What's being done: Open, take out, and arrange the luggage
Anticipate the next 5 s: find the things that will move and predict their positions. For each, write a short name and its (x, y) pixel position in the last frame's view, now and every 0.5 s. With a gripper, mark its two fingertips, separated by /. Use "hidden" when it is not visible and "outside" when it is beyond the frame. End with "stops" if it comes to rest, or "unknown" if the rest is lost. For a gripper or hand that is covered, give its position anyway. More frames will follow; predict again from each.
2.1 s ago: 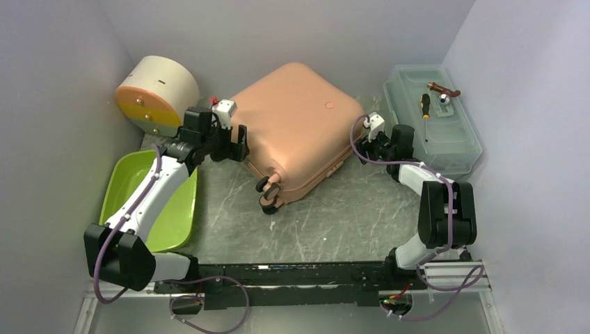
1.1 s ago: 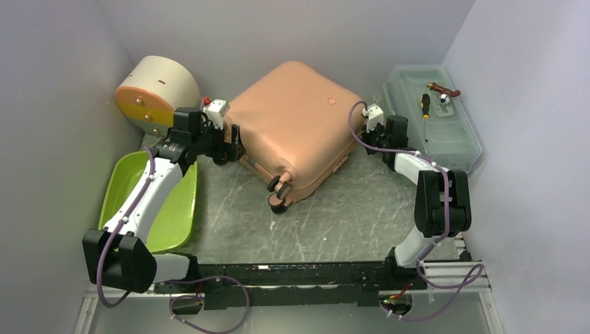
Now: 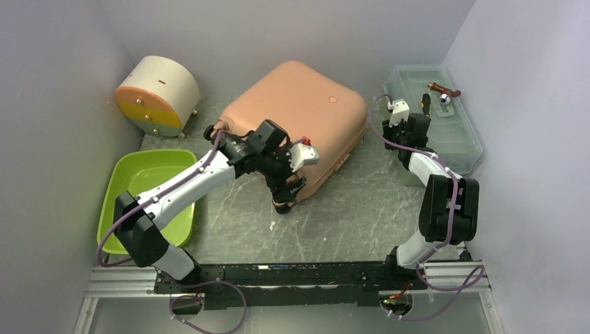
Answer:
robot's left gripper: (286, 175)/(295, 199) (282, 178)/(289, 193) (269, 173)/(276, 187) (246, 171)/(253, 183) (242, 171)/(248, 183) (243, 172)/(249, 183) (241, 173)/(248, 184) (237, 190)/(237, 190) (234, 189)/(234, 189) (236, 97)/(236, 97) (219, 64)/(219, 64)
robot's right gripper: (383, 136)/(389, 134) (380, 137)/(387, 134) (370, 144)/(379, 140) (354, 152)/(361, 145) (345, 153)/(350, 147) (351, 152)/(352, 151) (360, 145)/(360, 145) (362, 131)/(362, 131) (353, 120)/(354, 120) (350, 118)/(350, 118) (349, 118)/(349, 118)

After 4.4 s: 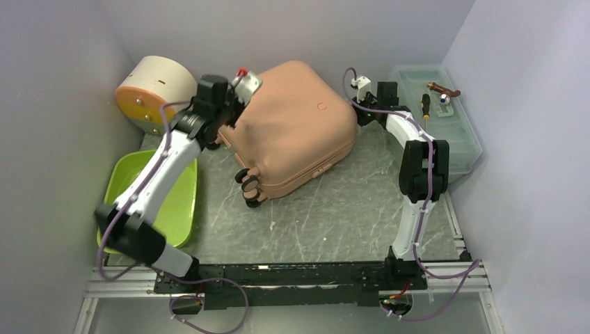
pink hard-shell suitcase: (283, 130) (283, 130) (283, 130) (284, 132) (281, 142) (280, 150) (280, 150) (280, 150) (280, 150) (280, 150) (281, 155)
robot's left gripper: (235, 109)/(235, 109) (220, 64)/(220, 64) (227, 63)/(227, 63) (240, 64)/(240, 64) (255, 69)/(255, 69) (294, 83)/(294, 83) (319, 93)/(319, 93) (310, 88)/(310, 88) (284, 71)/(284, 71) (279, 64)/(279, 64) (278, 71)/(278, 71)
robot's right gripper: (350, 118)/(350, 118) (349, 118)/(349, 118) (348, 118)/(349, 118) (349, 120)/(349, 119) (349, 142)/(349, 141) (350, 158)/(350, 158) (342, 137)/(342, 137) (336, 117)/(336, 117) (327, 108)/(327, 108) (330, 109)/(330, 109) (331, 110)/(331, 110)

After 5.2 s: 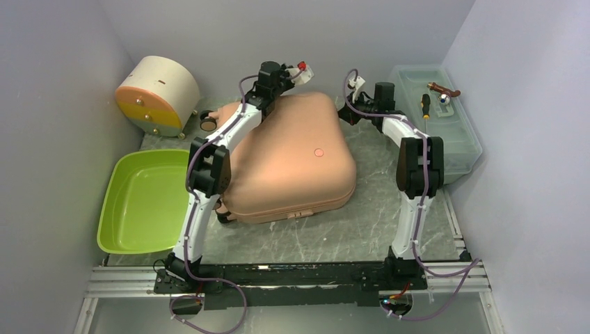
pink hard-shell suitcase: (281, 157) (282, 172) (281, 178) stops
robot's left gripper: (286, 77)/(286, 77) (311, 97)/(311, 97) (315, 105)/(315, 105) (317, 107)/(317, 107) (309, 101)/(313, 109) (267, 88)/(282, 105) (263, 78)/(278, 98) (261, 84)/(274, 99) (246, 88)/(264, 102) (233, 81)/(254, 92) (242, 103)/(242, 103)
robot's right gripper: (336, 114)/(336, 114) (352, 138)/(352, 138) (355, 142)/(355, 142) (346, 125)/(346, 125) (353, 125)/(357, 117) (364, 140)/(367, 125) (348, 139)/(352, 124) (350, 137)/(355, 124) (350, 136)/(355, 123) (350, 136)/(355, 123) (349, 140)/(353, 129)

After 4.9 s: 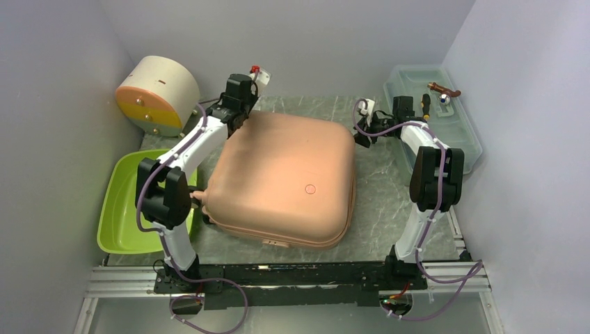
robot's left gripper: (241, 101)/(242, 102) (244, 106)/(244, 106) (250, 100)/(250, 100) (251, 94)/(251, 94) (258, 96)/(258, 96) (226, 109)/(226, 109) (218, 138)/(218, 138) (231, 128)/(231, 128) (250, 102)/(250, 102) stops
robot's right gripper: (349, 140)/(353, 129) (349, 142)/(352, 131) (349, 141)/(352, 130) (350, 139)/(353, 128) (368, 135)/(369, 122) (351, 149)/(350, 136) (350, 151)/(350, 138) (355, 149)/(355, 136) (363, 161)/(363, 147) (367, 156)/(367, 141) (359, 153)/(358, 137)

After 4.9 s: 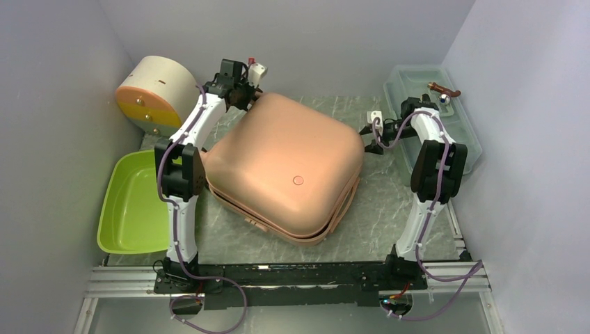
robot's left gripper: (250, 104)/(250, 104) (249, 106)/(249, 106) (248, 107)/(248, 107) (249, 108)/(249, 108) (241, 107)/(249, 112) (238, 126)/(248, 131) (243, 127)/(252, 133) stops
robot's right gripper: (359, 152)/(358, 136) (357, 156)/(355, 143) (357, 155)/(357, 155) (346, 131)/(346, 131) (354, 142)/(355, 135) (353, 166)/(353, 158) (377, 181)/(375, 162) (360, 180)/(358, 161) (358, 188)/(354, 172) (356, 180)/(356, 179) (357, 179)/(357, 179)

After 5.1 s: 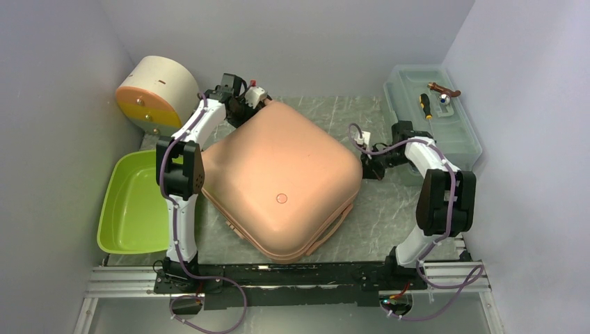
pink hard-shell suitcase: (279, 180) (282, 182) (284, 184) (284, 184) (284, 184) (284, 184) (284, 184) (284, 184) (284, 185) (285, 186) (288, 189)
robot's right gripper: (357, 177)/(357, 177) (348, 149)/(349, 148) (371, 162)/(372, 150) (369, 181)/(370, 168) (367, 179)/(370, 167) (366, 181)/(367, 176) (365, 179)/(365, 179) (362, 172)/(362, 172) (353, 163)/(353, 163) (349, 159)/(349, 158) (367, 155)/(383, 135)

